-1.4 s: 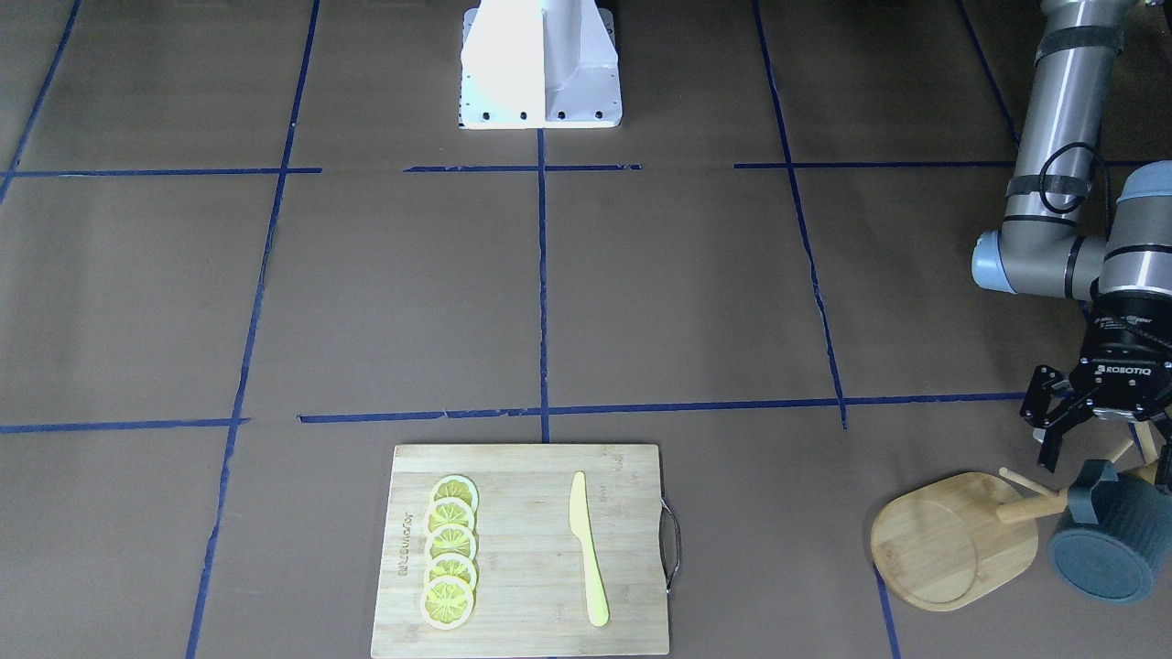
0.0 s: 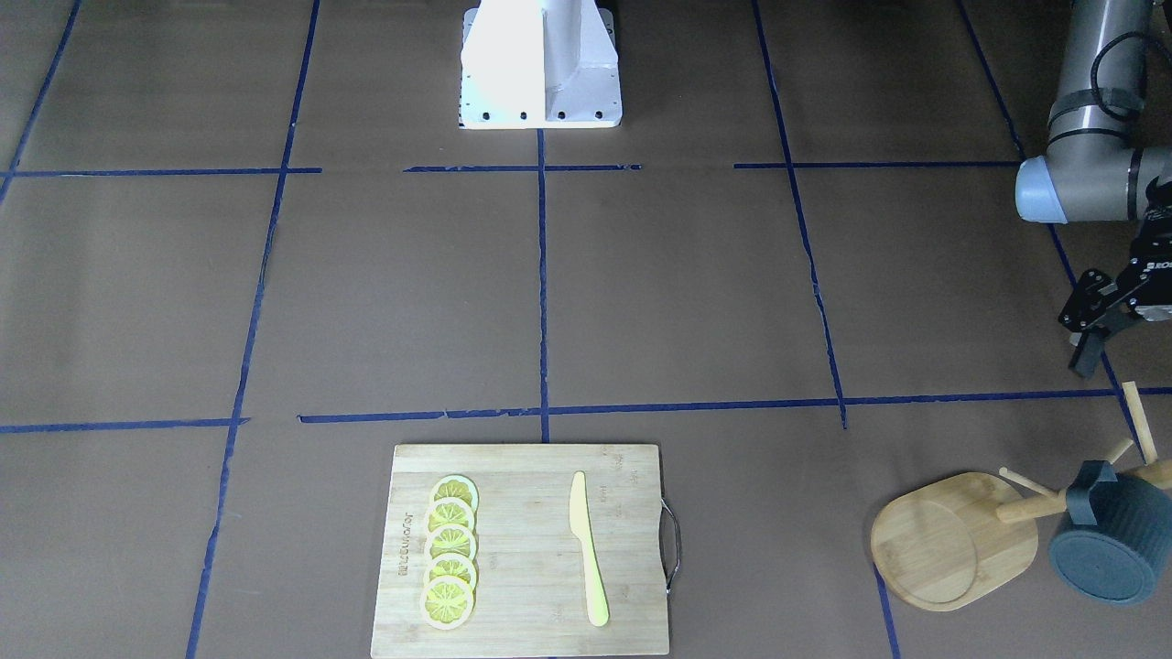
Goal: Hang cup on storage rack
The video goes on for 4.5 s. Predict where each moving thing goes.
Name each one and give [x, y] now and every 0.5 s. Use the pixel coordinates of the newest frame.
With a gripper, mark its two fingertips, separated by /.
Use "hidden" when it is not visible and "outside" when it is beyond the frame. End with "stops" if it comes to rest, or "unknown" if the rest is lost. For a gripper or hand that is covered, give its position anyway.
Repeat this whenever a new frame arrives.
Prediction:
robot's left gripper: [1078, 379]/outside outside outside outside outside outside outside stops

